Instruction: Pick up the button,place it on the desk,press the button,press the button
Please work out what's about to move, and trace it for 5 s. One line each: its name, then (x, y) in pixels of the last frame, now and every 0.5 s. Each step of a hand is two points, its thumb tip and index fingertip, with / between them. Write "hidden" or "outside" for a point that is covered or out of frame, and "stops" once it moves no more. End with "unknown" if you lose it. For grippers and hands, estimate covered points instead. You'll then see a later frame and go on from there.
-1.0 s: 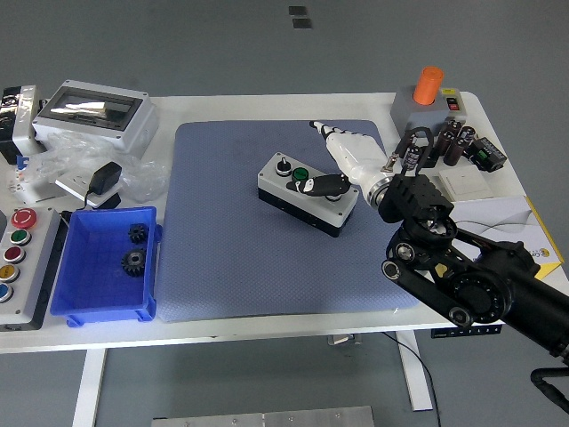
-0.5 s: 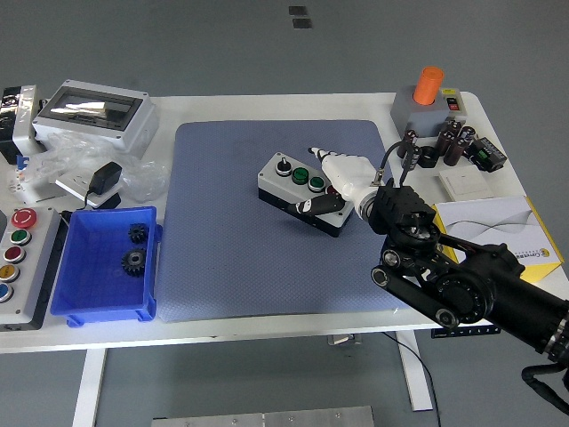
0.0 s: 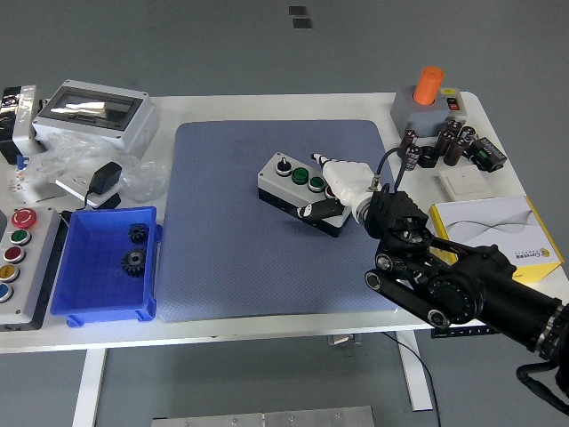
grey push-button control box: (308, 194) (308, 196) (292, 185) (268, 198) (269, 210) (276, 217) (279, 222) stops
white five-fingered robot hand: (291, 212)/(311, 156) (296, 214)/(314, 168) (285, 205)/(300, 156) (270, 221)/(266, 167) (273, 232)/(262, 179) (280, 238)/(269, 187) (285, 240)/(272, 192) (286, 241)/(271, 194) (285, 244)/(275, 194) (282, 236)/(277, 182) (289, 212)/(288, 146)

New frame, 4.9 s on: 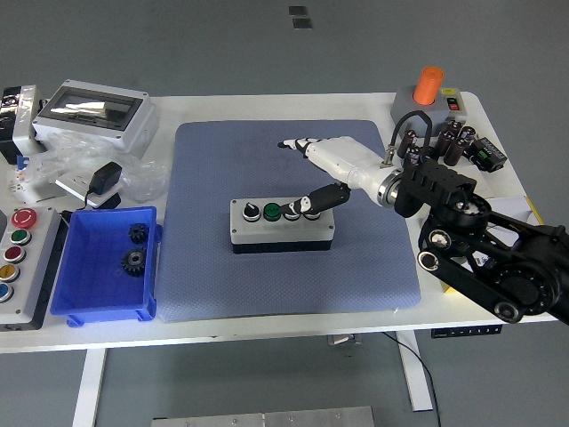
white five-fingered robot hand: (280, 210)/(278, 145) (326, 221)/(325, 151) (323, 233)/(300, 205) (328, 226)/(309, 206) (329, 230)/(310, 207) (327, 221)/(305, 204) (331, 223)/(312, 206) (330, 221)/(310, 200) (318, 193)/(295, 160) (294, 218)/(287, 160) (276, 233)/(278, 160)

